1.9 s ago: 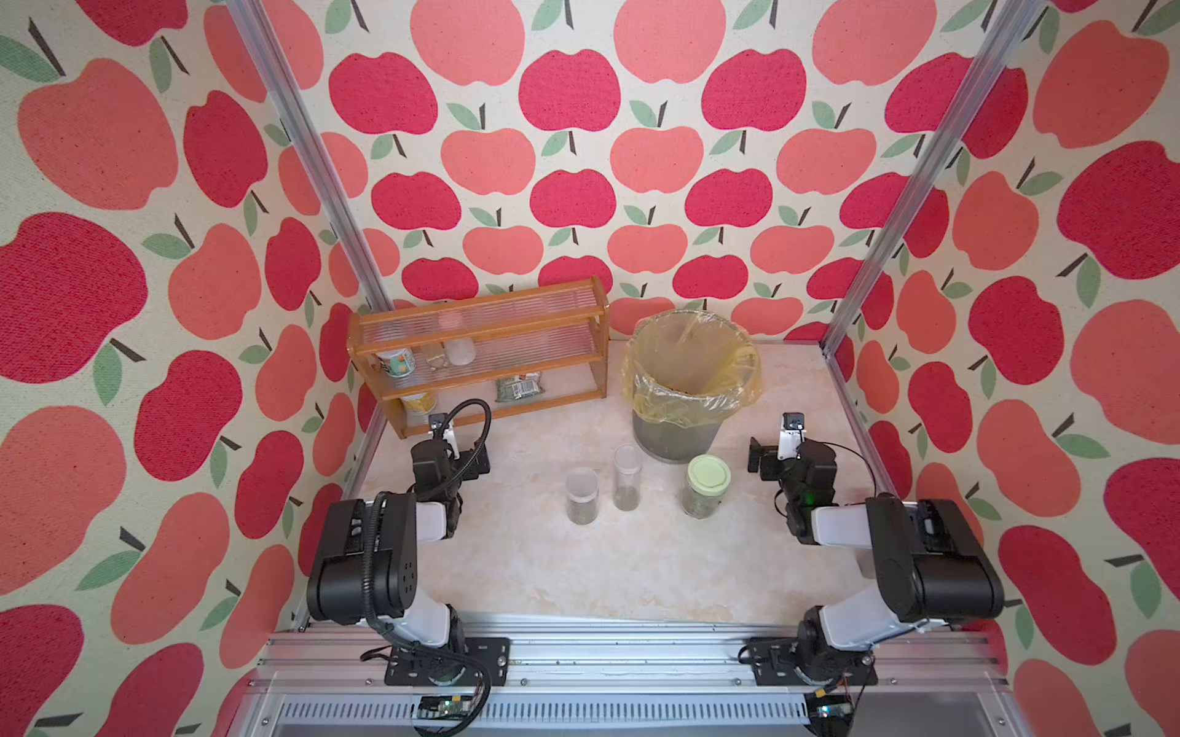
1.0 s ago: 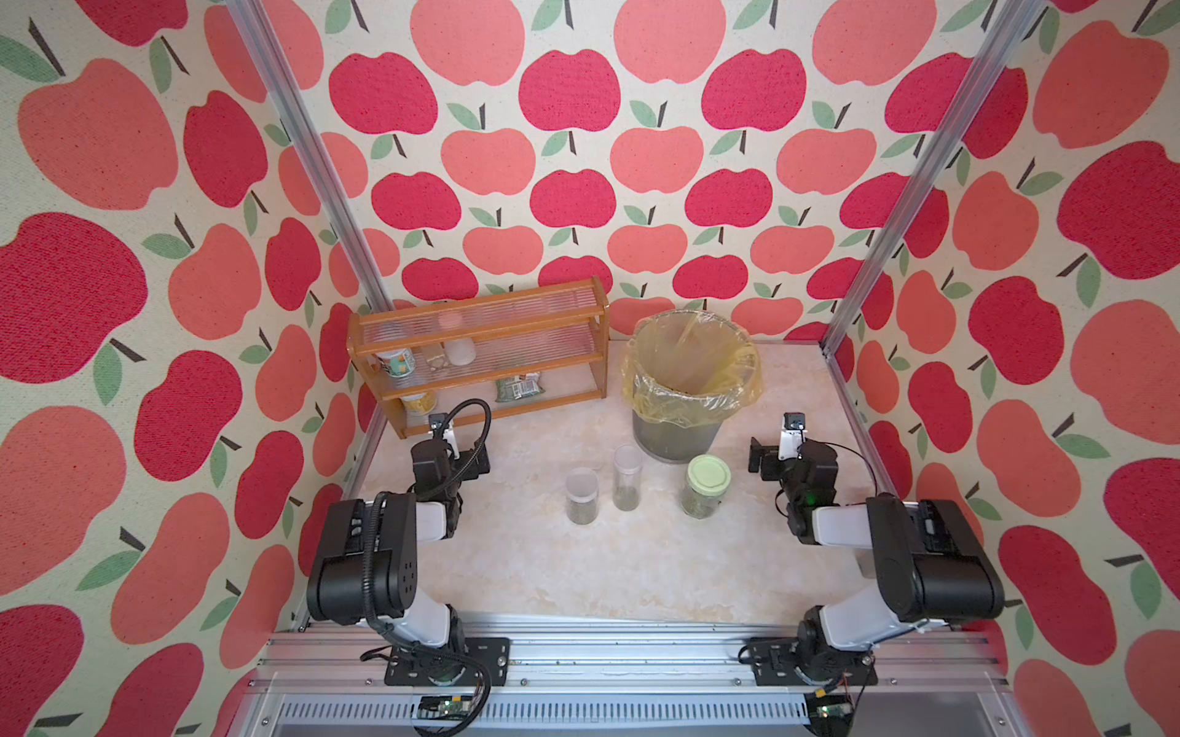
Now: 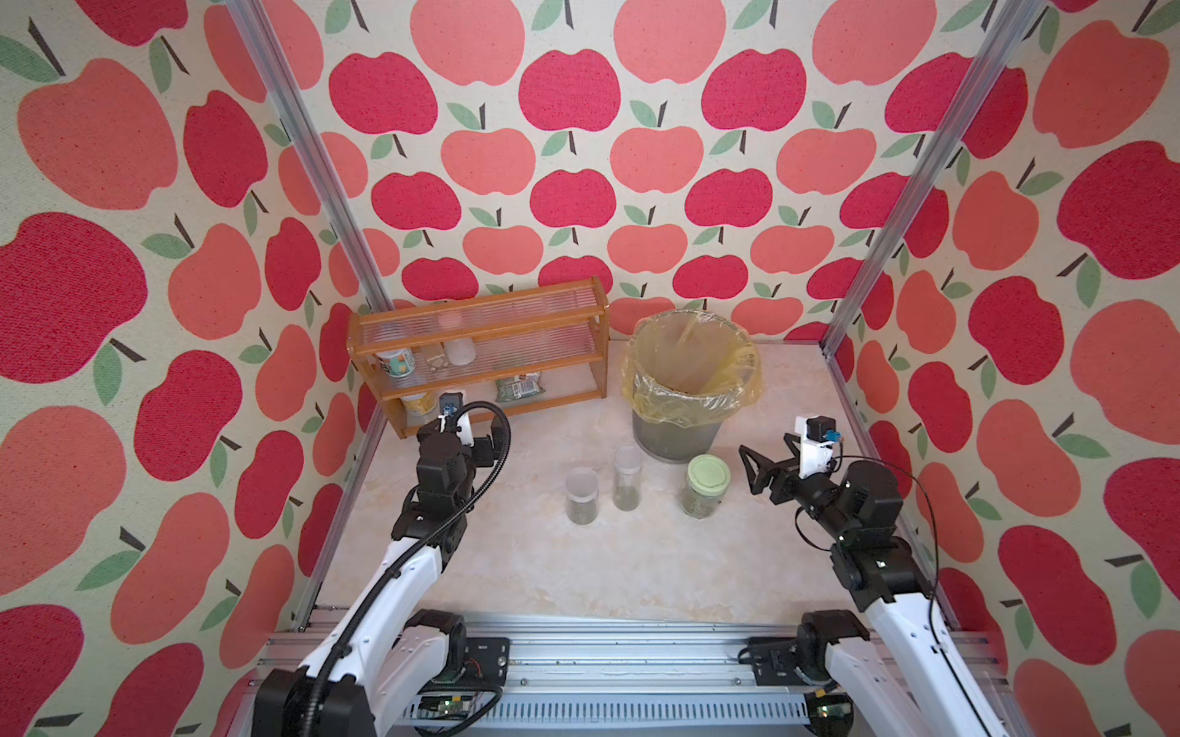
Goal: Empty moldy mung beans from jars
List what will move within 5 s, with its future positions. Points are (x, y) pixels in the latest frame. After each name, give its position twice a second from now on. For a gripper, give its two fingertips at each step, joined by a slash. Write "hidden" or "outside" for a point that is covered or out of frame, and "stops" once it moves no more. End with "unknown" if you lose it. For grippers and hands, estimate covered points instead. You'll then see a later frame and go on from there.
large clear jar: (704, 488) (704, 488) (704, 486) (704, 482) (701, 480) (697, 474) (696, 476) (703, 482) (712, 447) (708, 393) (699, 367)
light green lid: (708, 474) (708, 474) (708, 471) (708, 466) (705, 463) (706, 457) (706, 460) (717, 464) (732, 426) (730, 366) (730, 339)
robot's left gripper: (446, 418)/(497, 417) (513, 437)/(563, 461) (559, 465)/(597, 509) (551, 467)/(591, 505) (538, 469)/(580, 501) (535, 469)/(577, 500) (539, 472)/(581, 503) (556, 463)/(595, 498) (593, 433)/(631, 473) (624, 392)/(663, 432) (646, 360)/(685, 400)
robot's right gripper: (741, 448)/(784, 438) (706, 491)/(740, 474) (693, 497)/(730, 482) (691, 483)/(730, 473) (680, 479)/(719, 473) (679, 473)/(712, 468) (676, 477)/(709, 470) (682, 486)/(713, 474) (695, 443)/(726, 431) (686, 388)/(716, 379) (691, 353)/(713, 357)

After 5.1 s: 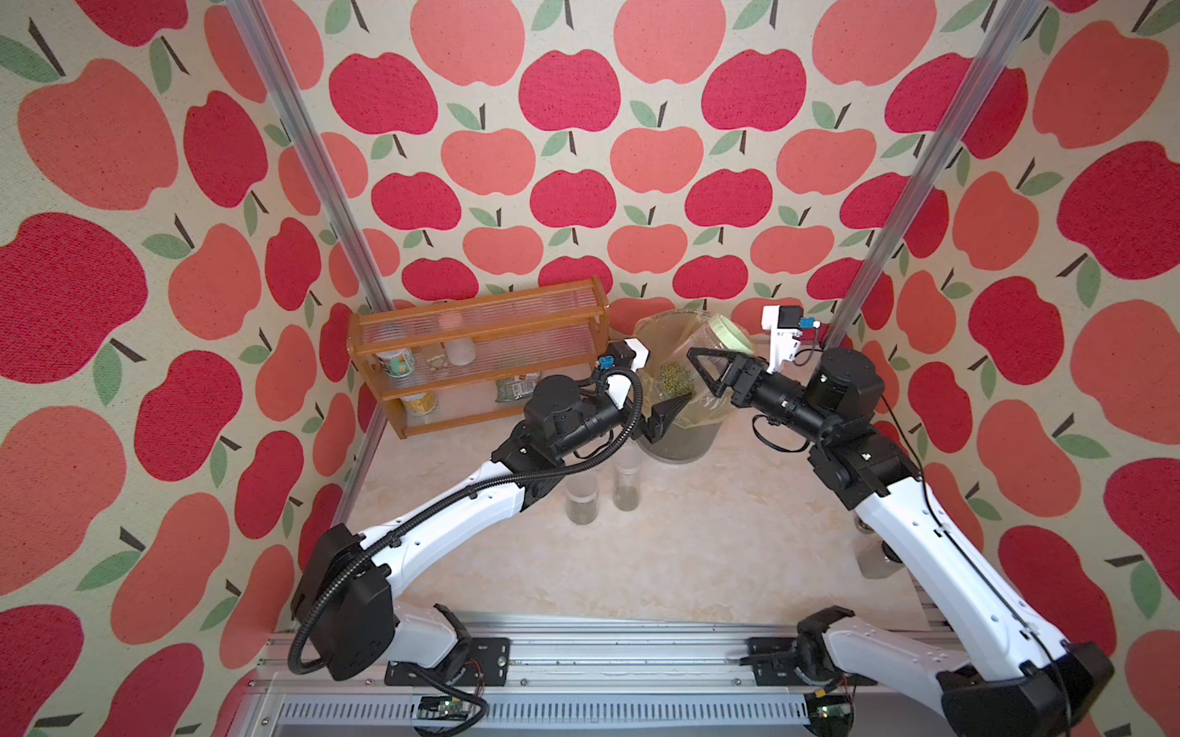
large clear jar: (697, 363) (701, 356) (700, 355) (699, 356) (700, 356) (699, 359) (697, 364) (687, 361) (664, 354) (655, 355) (665, 364)
light green lid: (730, 335) (729, 328) (726, 327) (725, 328) (726, 328) (727, 334) (728, 341) (719, 336) (697, 324) (688, 327) (699, 342)
robot's left gripper: (652, 355)/(690, 396) (668, 349)/(705, 386) (671, 344)/(708, 382) (674, 343)/(709, 380) (678, 344)/(710, 379) (685, 355)/(711, 388) (682, 362)/(709, 394) (681, 363)/(707, 395) (652, 346)/(683, 376) (634, 345)/(668, 378) (646, 359)/(678, 395)

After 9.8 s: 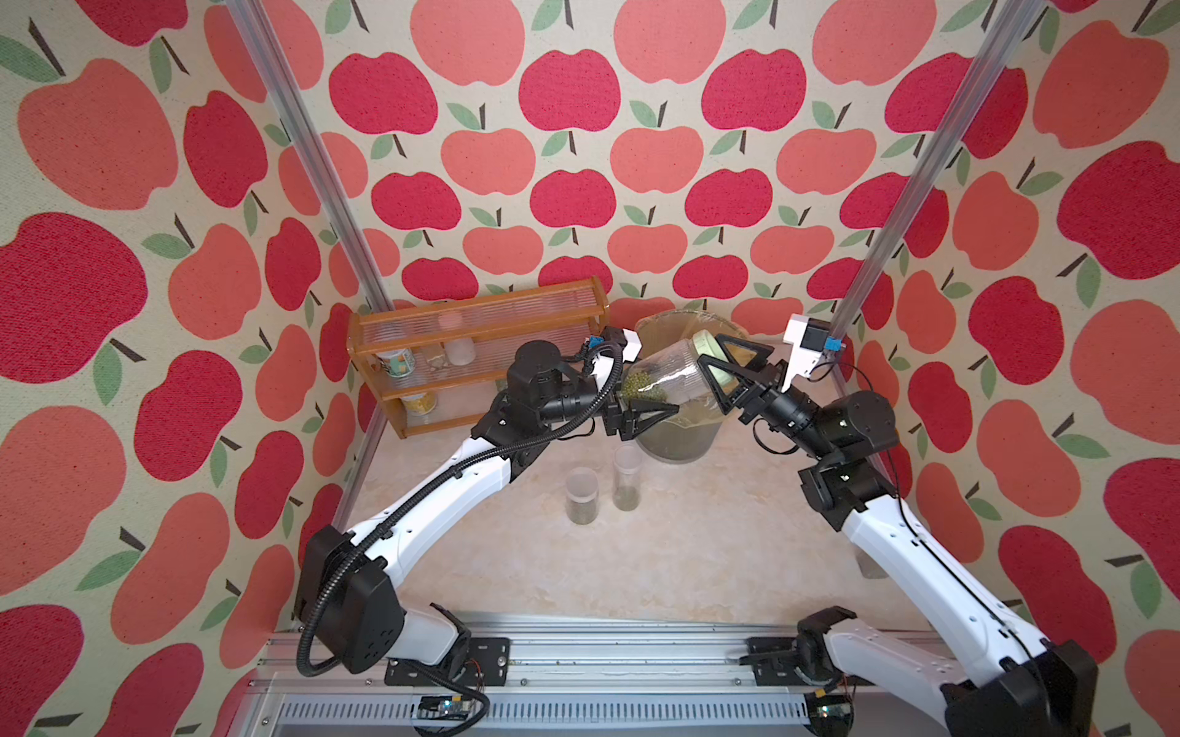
large clear jar: (673, 376) (673, 376) (671, 374) (661, 373) (653, 372) (647, 372) (643, 372) (639, 375) (636, 378) (638, 378) (646, 372)
light green lid: (714, 361) (714, 361) (712, 360) (730, 348) (759, 352) (778, 379) (787, 404) (781, 424) (776, 439) stops
robot's left gripper: (659, 367)/(675, 405) (659, 367)/(674, 405) (657, 366)/(673, 405) (647, 366)/(666, 402) (637, 364)/(658, 403) (632, 368)/(653, 406) stops
robot's right gripper: (701, 357)/(716, 338) (702, 359)/(716, 337) (702, 358)/(715, 336) (718, 343)/(732, 325) (756, 333)/(773, 324) (764, 374)/(791, 373) (773, 396)/(805, 404) (770, 422)/(803, 438) (771, 421)/(806, 441) (771, 416)/(810, 438) (781, 389)/(828, 404)

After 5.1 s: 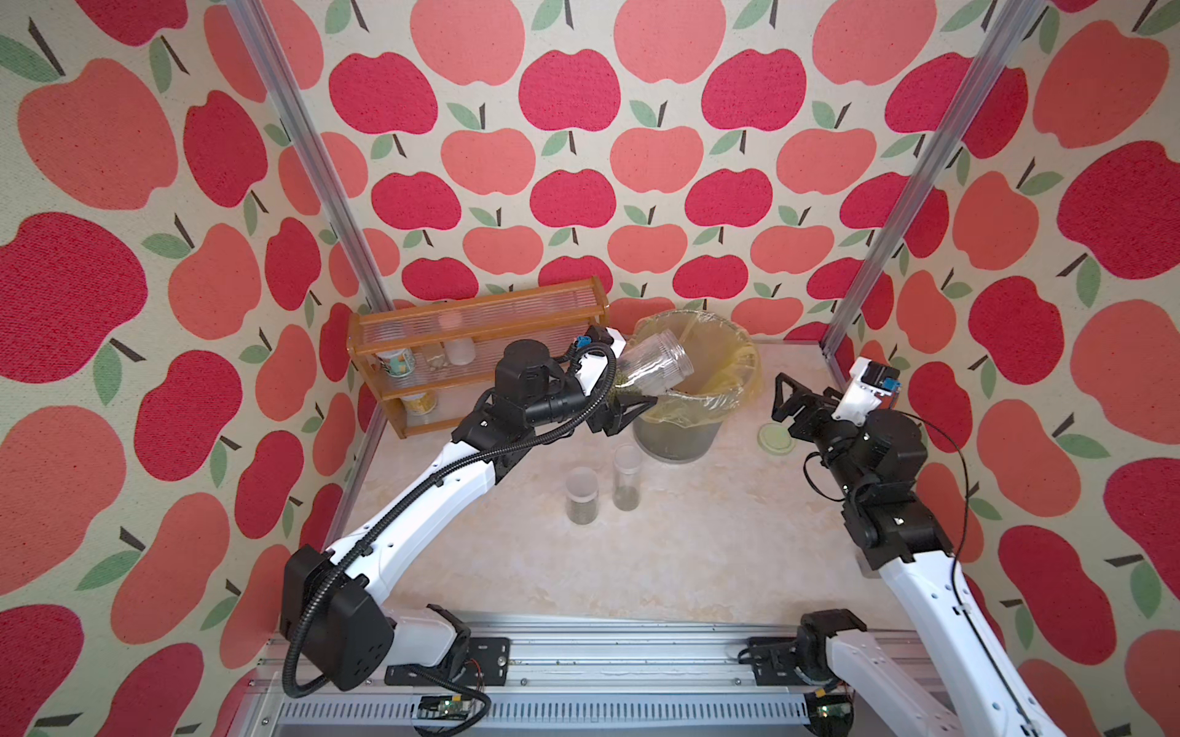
large clear jar: (649, 368) (667, 371) (674, 364) (673, 357) (673, 355) (675, 352) (677, 350) (677, 349) (678, 346) stops
robot's left gripper: (631, 365)/(655, 399) (659, 365)/(682, 402) (657, 356)/(682, 392) (654, 355)/(680, 392) (655, 350)/(681, 386) (656, 351)/(683, 387) (654, 348)/(683, 383) (642, 327)/(682, 372) (642, 324)/(682, 369) (649, 329)/(687, 372) (664, 326)/(700, 368)
robot's right gripper: (780, 376)/(825, 391) (735, 345)/(747, 352) (715, 346)/(721, 353) (683, 347)/(689, 355) (672, 339)/(680, 347) (669, 336)/(676, 343) (671, 332)/(676, 340) (670, 330)/(673, 342) (677, 325)/(678, 337) (687, 319)/(687, 331) (692, 315)/(690, 328)

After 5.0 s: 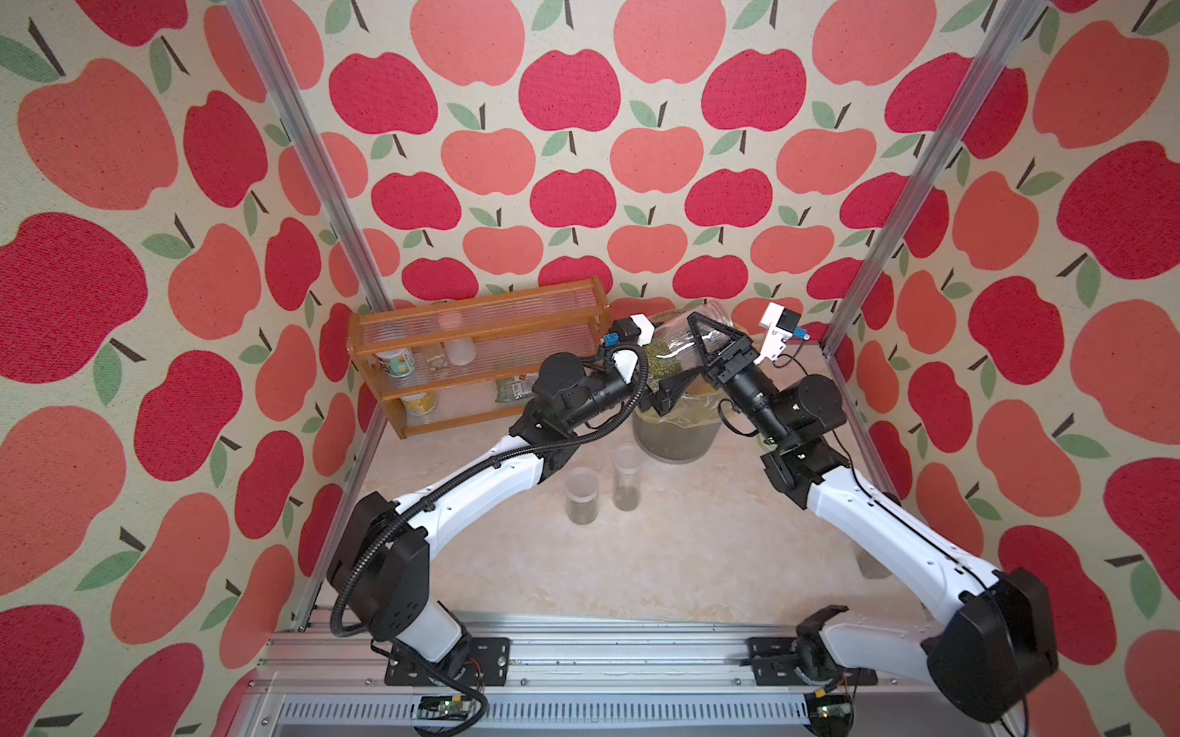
robot's left gripper: (664, 326)/(700, 368) (666, 325)/(702, 368) (675, 327)/(702, 364) (674, 326)/(701, 363) (673, 328)/(700, 362) (663, 329)/(691, 362) (646, 322)/(677, 346) (664, 334)/(696, 349) (671, 339)/(705, 361) (656, 337)/(690, 357) (656, 337)/(691, 359)
robot's right gripper: (692, 315)/(690, 328) (693, 317)/(689, 332) (695, 316)/(691, 330) (695, 315)/(691, 329) (693, 315)/(687, 332) (712, 338)/(723, 352) (754, 387)/(796, 393) (769, 418)/(819, 427) (790, 427)/(840, 438) (788, 428)/(837, 438) (778, 427)/(827, 437)

